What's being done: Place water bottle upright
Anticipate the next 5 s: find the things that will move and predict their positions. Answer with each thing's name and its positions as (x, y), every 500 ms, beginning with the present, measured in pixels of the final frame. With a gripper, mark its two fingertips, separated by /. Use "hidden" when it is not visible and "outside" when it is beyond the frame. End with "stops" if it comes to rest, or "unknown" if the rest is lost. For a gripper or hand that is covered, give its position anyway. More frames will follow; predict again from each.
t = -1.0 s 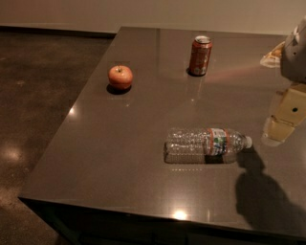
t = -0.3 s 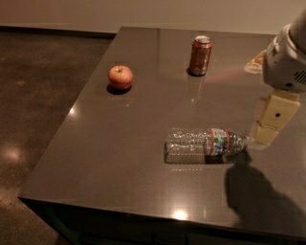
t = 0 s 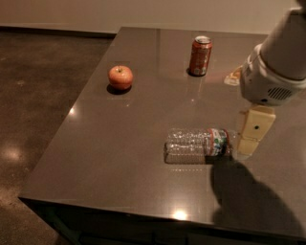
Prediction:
clear plastic water bottle: (207, 142) (207, 142) (207, 142) (208, 140) (212, 134) (219, 123) (224, 115) (221, 114) (216, 110) (215, 100) (218, 94)
robot gripper: (241, 156)/(226, 81) (225, 173)/(207, 99) (216, 184)/(197, 113) (212, 168)/(204, 122) (218, 146)/(213, 124) (225, 134)/(217, 110) (232, 126)/(219, 100) (232, 123)/(214, 99) (228, 117)/(207, 99) (225, 106)/(205, 91) (227, 100)/(207, 87)

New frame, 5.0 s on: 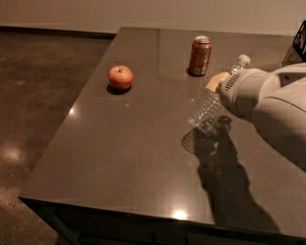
clear plastic water bottle: (218, 94) (224, 80) (235, 67) (247, 59) (235, 72) (220, 85) (211, 87) (208, 85) (208, 81) (211, 81) (212, 85)
robot gripper: (227, 100)/(207, 87) (232, 84)/(211, 76) (244, 70)/(221, 66) (255, 62)/(230, 59) (247, 73)/(220, 70) (234, 84)/(206, 82) (226, 85)/(198, 84) (224, 81)/(195, 84) (224, 75)/(195, 84) (227, 75)/(197, 84) (228, 78)/(198, 85)

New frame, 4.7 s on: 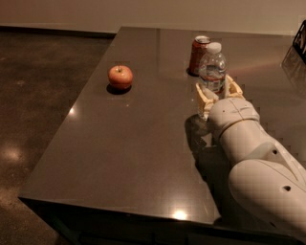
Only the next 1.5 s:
clear plastic water bottle: (211, 82) (212, 86) (210, 89) (208, 91)
robot gripper: (227, 76)/(197, 85) (228, 80)/(199, 85) (226, 83)/(197, 86) (224, 84)/(194, 88)

